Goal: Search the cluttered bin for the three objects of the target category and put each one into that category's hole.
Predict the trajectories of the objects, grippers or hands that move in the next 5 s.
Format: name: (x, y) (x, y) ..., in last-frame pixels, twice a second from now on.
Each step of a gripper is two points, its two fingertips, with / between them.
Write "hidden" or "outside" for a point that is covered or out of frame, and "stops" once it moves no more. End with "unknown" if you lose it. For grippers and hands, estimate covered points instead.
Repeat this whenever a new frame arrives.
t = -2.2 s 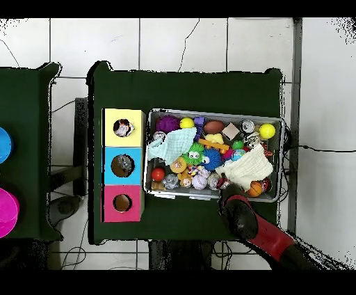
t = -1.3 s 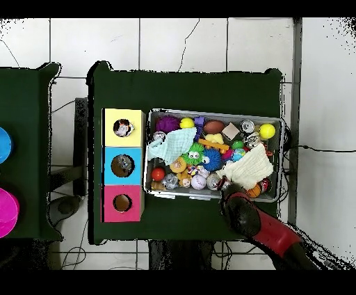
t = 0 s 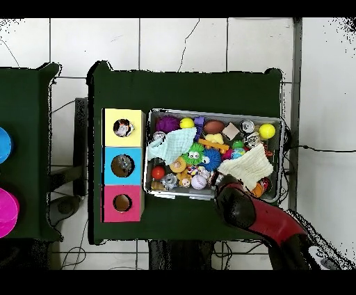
brown toy football: (214, 127) (214, 127) (214, 127) (214, 127) (214, 127) (214, 127) (215, 127) (218, 128) (226, 128) (232, 129) (240, 129)
soda can: (247, 127) (247, 127) (247, 127) (247, 127) (247, 127) (247, 127) (247, 127) (247, 127) (248, 127) (247, 126) (255, 126)
crushed silver can: (252, 140) (252, 140) (252, 140) (252, 140) (252, 140) (252, 140) (252, 140) (252, 140) (255, 140) (257, 140) (262, 142)
wooden cube: (230, 131) (230, 131) (230, 131) (230, 131) (231, 131) (232, 131) (232, 132) (235, 133) (239, 137) (240, 140) hidden
cream cloth: (248, 168) (245, 170) (244, 170) (244, 171) (243, 171) (241, 171) stops
gripper: (221, 170)/(231, 173) (228, 159)/(238, 162) (219, 148)/(229, 151) (207, 135)/(218, 137) (208, 128)/(218, 129) (214, 119)/(225, 119) (212, 122)/(222, 123) (217, 126)/(227, 127) (226, 130)/(236, 131) (232, 131)/(242, 132) (239, 132)/(249, 133)

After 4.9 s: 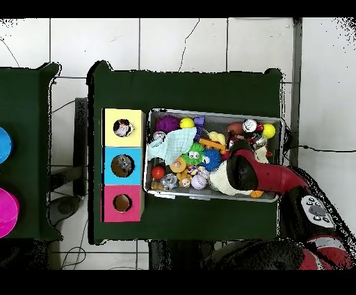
brown toy football: (236, 129) (248, 130) stops
soda can: (250, 126) (266, 126) (270, 124) stops
crushed silver can: (260, 141) (266, 144) stops
wooden cube: hidden hidden (247, 146) (243, 146) (241, 147) (239, 145) (237, 142) hidden (236, 139) stops
gripper: (236, 131)/(246, 132) (247, 136)/(257, 137) (249, 136)/(258, 139) (243, 140)/(251, 144) (243, 140)/(250, 145) (238, 141)/(246, 145) (228, 125)/(239, 125) (221, 113)/(233, 111) (228, 132)/(238, 132) (205, 145)/(215, 145) (184, 150)/(194, 149)

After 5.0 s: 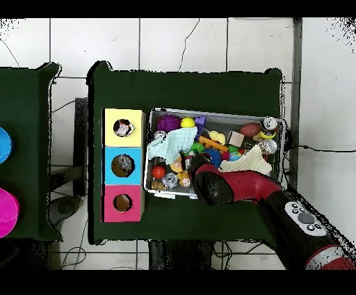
light blue cloth: (172, 144) (172, 144) (172, 144) (172, 144) (172, 144) (172, 143) (169, 140) (166, 138) (178, 139) (191, 141) (199, 142)
green spiky toy: (195, 153) (195, 153) (195, 153) (195, 153) (195, 153) (195, 153) (194, 152) (194, 153) (196, 155) (202, 158) (205, 159)
purple spiky toy: (169, 124) (169, 124) (169, 124) (169, 124) (169, 124) (169, 124) (169, 123) (170, 121) (175, 122) (186, 125) (193, 126)
yellow ball: (188, 124) (188, 124) (188, 124) (188, 124) (188, 124) (188, 124) (188, 124) (190, 124) (194, 123) (201, 123) (205, 124)
silver can: (160, 137) (160, 137) (160, 137) (160, 137) (160, 137) (160, 137) hidden hidden (162, 133) (168, 128) (172, 125)
blue spiky toy: (211, 159) (211, 159) (211, 159) (211, 159) (211, 159) (211, 159) (211, 159) (211, 159) (213, 159) (218, 160) (221, 161)
globe ball: (235, 159) (235, 159) (235, 159) (235, 159) (235, 159) (235, 159) (235, 159) (235, 159) (237, 159) (240, 160) (242, 160)
gripper: (183, 150)/(193, 149) (174, 147)/(184, 146) (164, 130)/(174, 128) (169, 132)/(179, 130) (172, 138)/(182, 136) (171, 138)/(180, 136) (172, 131)/(181, 132) (174, 128)/(183, 130) (185, 130)/(194, 134) (202, 134)/(211, 138) (205, 135)/(214, 139)

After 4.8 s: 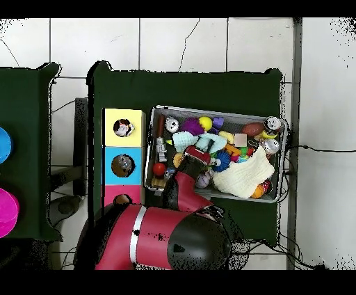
light blue cloth: (199, 142) (200, 142) (203, 142) (210, 143) (210, 140) (209, 137) stops
purple spiky toy: (192, 126) (193, 127) (196, 128) (201, 129) (190, 126) (182, 124) stops
yellow ball: (205, 124) (206, 124) (207, 124) (208, 124) (202, 124) (197, 124) stops
globe ball: (242, 160) (243, 161) (244, 161) (245, 161) (245, 162) (245, 162) (240, 162) (231, 158) (236, 153) stops
gripper: (205, 135)/(214, 139) (206, 135)/(215, 139) (209, 135)/(218, 140) (215, 136)/(224, 141) (255, 151)/(263, 158) (267, 162)/(275, 170) (258, 167)/(267, 173) (243, 155)/(254, 158) (223, 144)/(234, 144) (205, 136)/(216, 135) (190, 128)/(201, 127)

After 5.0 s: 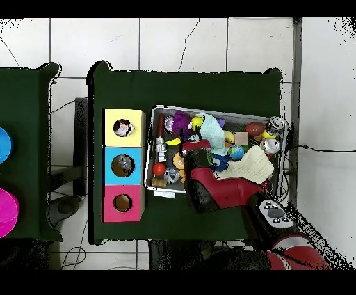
cream cloth: (249, 169) (248, 169) (248, 170) (247, 172) (246, 173) (246, 174) (249, 175) (251, 176) (251, 175) (252, 173) (251, 171)
light blue cloth: (210, 136) (210, 136) (208, 136) (207, 137) (211, 137) (218, 135) (219, 134) (219, 132) (218, 130) (213, 129) (205, 126)
green spiky toy: (202, 159) (204, 159) (204, 160) (202, 160) (205, 161) (214, 159) (224, 159) (233, 151) (235, 144) (228, 139) (217, 134)
purple spiky toy: (182, 124) (181, 124) (180, 131) (180, 131) (185, 133) (189, 138) (191, 142) stops
yellow ball: (197, 124) (197, 124) (197, 124) (197, 123) (199, 123) (197, 123) (197, 124) (196, 124) (196, 125) (192, 124) (185, 124)
silver can: (171, 124) (171, 124) (171, 123) (170, 122) (174, 125) (176, 140) (175, 145) stops
blue spiky toy: (219, 162) (219, 162) (219, 162) (219, 162) (221, 162) (225, 163) (233, 164) (239, 162) hidden hidden hidden
globe ball: (236, 153) (236, 153) (236, 153) (236, 153) (236, 153) (238, 153) (243, 152) (248, 150) stops
gripper: (190, 128)/(201, 127) (175, 127)/(185, 124) (172, 137)/(182, 137) (172, 134)/(182, 135) (184, 133)/(193, 137) (202, 145)/(210, 151) (222, 157)/(230, 163) (231, 153)/(240, 158) (233, 141)/(243, 144) (224, 139)/(234, 141) (208, 129)/(219, 128)

